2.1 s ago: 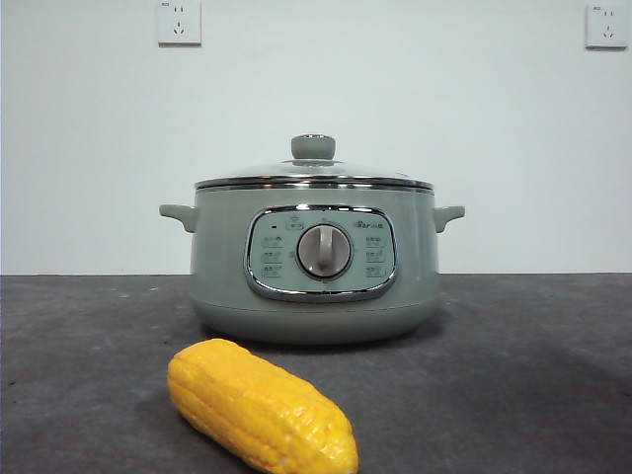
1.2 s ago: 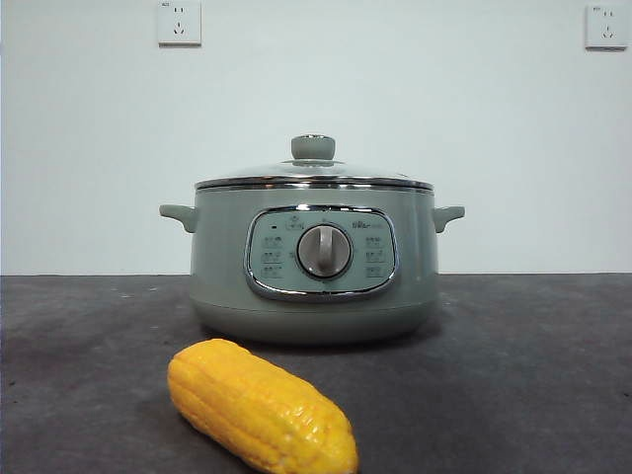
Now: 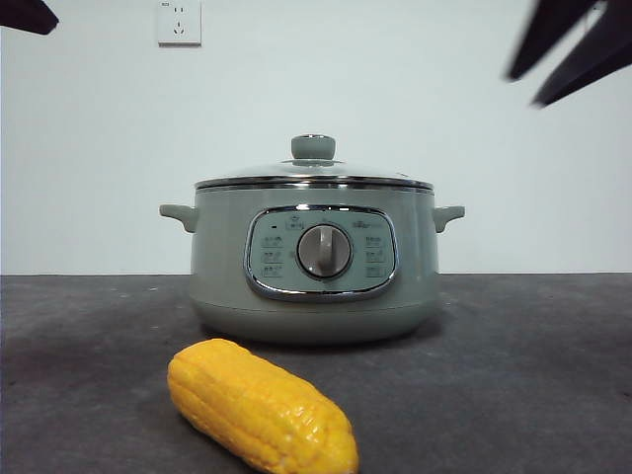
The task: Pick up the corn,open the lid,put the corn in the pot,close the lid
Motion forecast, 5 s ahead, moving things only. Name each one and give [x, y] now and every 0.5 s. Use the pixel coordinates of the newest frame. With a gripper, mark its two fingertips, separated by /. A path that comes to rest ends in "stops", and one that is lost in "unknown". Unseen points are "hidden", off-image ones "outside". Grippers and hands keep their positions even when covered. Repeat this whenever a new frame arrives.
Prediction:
yellow corn cob: [262, 409] [262, 409] [262, 409] [278, 395] [384, 251] [478, 36] [493, 1] [504, 2] [504, 2] [493, 2] [407, 39]
glass pot lid with green knob: [314, 171] [314, 171] [314, 171] [314, 171] [314, 171] [314, 171] [314, 171] [314, 171] [314, 171] [304, 150] [210, 73]
left gripper: [47, 34]/[58, 22] [53, 28]/[66, 15] [38, 34]/[51, 21] [42, 32]/[55, 18] [96, 34]/[108, 22] [201, 77]/[234, 50] [253, 123]/[306, 96] [286, 154]/[340, 142] [299, 158]/[333, 155] [291, 133]/[323, 130] outside
right gripper: [510, 79]/[536, 105] [281, 170]/[422, 251] [183, 347]/[342, 360] [220, 427]/[340, 398] [327, 283]/[406, 255] outside outside outside outside outside outside

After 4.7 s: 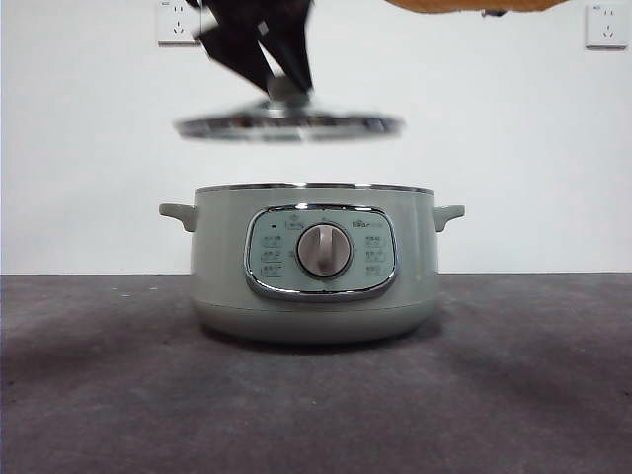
yellow corn cob: [474, 0] [365, 64] [302, 168] hidden hidden hidden hidden hidden hidden hidden hidden
glass pot lid with green knob: [288, 118] [160, 44] [108, 31] [98, 32] [95, 32] [102, 30] [112, 32] [203, 86] [282, 136] [315, 166] [316, 170]
left gripper: [276, 96]/[308, 93] outside outside outside outside outside outside outside [261, 112]/[305, 107] [295, 150]/[337, 147] [299, 158]/[336, 154]
right gripper: outside [311, 88]/[369, 79] [281, 176]/[322, 170] [284, 233]/[316, 229] [281, 257]/[314, 252] [271, 247]/[335, 249] [321, 77]/[386, 91] outside outside outside outside

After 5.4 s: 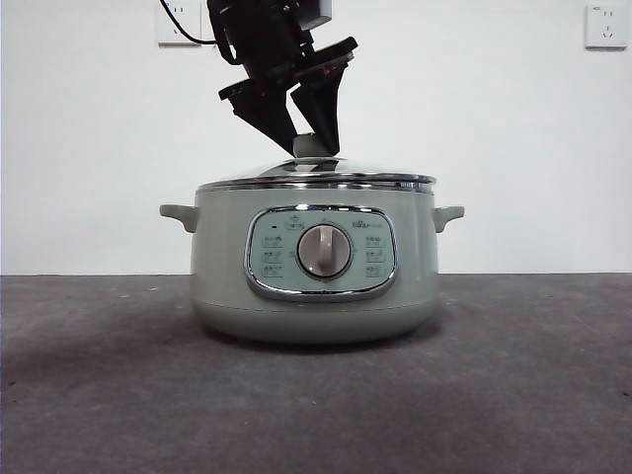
left gripper: [299, 158]/[336, 154] [299, 157]/[334, 156] [297, 158]/[338, 156] [266, 96]/[315, 94] [226, 1]/[276, 0] outside outside outside outside outside outside

